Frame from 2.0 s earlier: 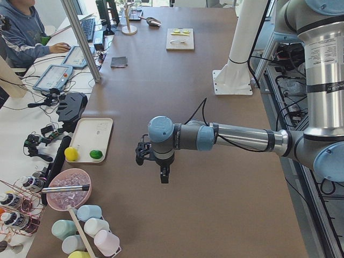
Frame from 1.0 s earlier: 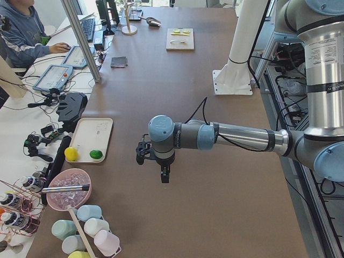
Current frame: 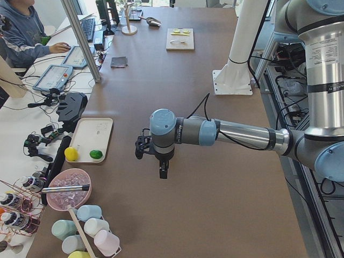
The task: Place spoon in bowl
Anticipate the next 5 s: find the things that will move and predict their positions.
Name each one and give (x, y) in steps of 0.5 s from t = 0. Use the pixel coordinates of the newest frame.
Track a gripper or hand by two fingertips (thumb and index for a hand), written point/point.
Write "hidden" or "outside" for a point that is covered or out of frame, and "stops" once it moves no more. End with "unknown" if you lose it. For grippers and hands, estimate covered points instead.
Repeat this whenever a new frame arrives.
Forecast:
light green bowl: hidden hidden hidden hidden hidden (160, 137) (160, 137) (160, 137) (160, 130) (161, 105) (163, 86)
hand on the right: outside outside outside (53, 21)/(56, 21) (56, 18)/(59, 17) (61, 13)/(64, 11) (69, 13)/(73, 12) (80, 18)/(85, 17) (87, 21)/(92, 20) (84, 19)/(89, 17) (76, 20)/(80, 19)
robot's left gripper: (164, 176)/(166, 157) (162, 170)/(164, 151) (160, 165)/(164, 147) (158, 163)/(162, 145) (154, 155)/(158, 139) (153, 149)/(156, 135) (156, 148)/(159, 136) (160, 149)/(162, 139) (162, 142)/(162, 141) (160, 114)/(160, 113) (167, 90)/(167, 90)
robot's right gripper: (173, 8)/(171, 4) (173, 8)/(171, 4) (173, 9)/(172, 6) (173, 9)/(171, 6) (172, 9)/(169, 6) (172, 10)/(169, 7) (172, 10)/(169, 8) (173, 11)/(170, 8) (172, 11)/(169, 8) (171, 16)/(169, 14) (174, 27)/(173, 24)

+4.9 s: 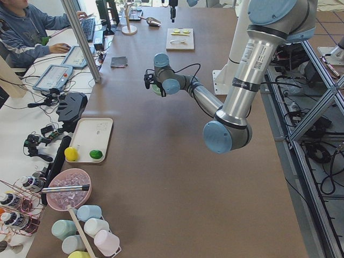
light green bowl: (161, 88) (169, 80) (173, 76) (173, 75) (173, 75) (173, 75) hidden hidden hidden (173, 75) (173, 75)
white spoon: (178, 41) hidden hidden hidden hidden hidden hidden (176, 45) (173, 57) (170, 69) (169, 72)
hand on the left: (66, 46)/(70, 47) (59, 38)/(63, 41) (44, 26)/(47, 27) (25, 10)/(25, 9) (24, 8)/(22, 5) (25, 8)/(23, 5) (24, 10)/(22, 6) (22, 13)/(19, 10) (18, 14)/(14, 14) (15, 16)/(10, 17) (18, 15)/(15, 15)
hand on the right: (83, 17)/(87, 15) (60, 29)/(64, 30) outside outside outside outside outside outside outside outside outside
robot's left gripper: (163, 96)/(163, 96) (173, 85)/(173, 85) (174, 84)/(174, 83) (174, 83)/(174, 81) (175, 83)/(174, 75) (175, 82)/(174, 73) (172, 87)/(171, 77) (164, 105)/(166, 95) (156, 122)/(160, 111) (155, 128)/(160, 116) (154, 129)/(159, 117)
robot's right gripper: (172, 23)/(171, 20) (176, 34)/(175, 30) (176, 39)/(175, 35) (176, 41)/(175, 37) (176, 42)/(175, 39) (175, 43)/(175, 40) (175, 42)/(175, 41) (171, 44)/(171, 43) (171, 56)/(171, 55) (167, 66)/(168, 65) (166, 71)/(166, 69)

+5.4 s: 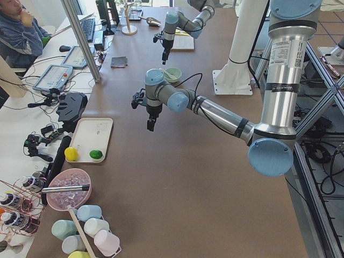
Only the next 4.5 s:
hand on the left: (21, 15)/(21, 11) (22, 15)/(22, 12) (23, 16)/(22, 13) (24, 16)/(23, 13) (22, 16)/(22, 14) (23, 19)/(23, 17) (32, 33)/(36, 35) (39, 42)/(45, 45) (41, 42)/(46, 44) (44, 43)/(48, 43)
robot's left gripper: (152, 131)/(156, 118) (147, 150)/(154, 136) (151, 169)/(158, 152) (156, 171)/(162, 153) (160, 180)/(164, 161) (161, 184)/(165, 165) (161, 186)/(164, 166) (162, 189)/(164, 169) stops
robot's right gripper: (163, 65)/(165, 61) (165, 37)/(166, 32) (169, 14)/(168, 10) (171, 6)/(169, 2) (173, 4)/(171, 0) stops

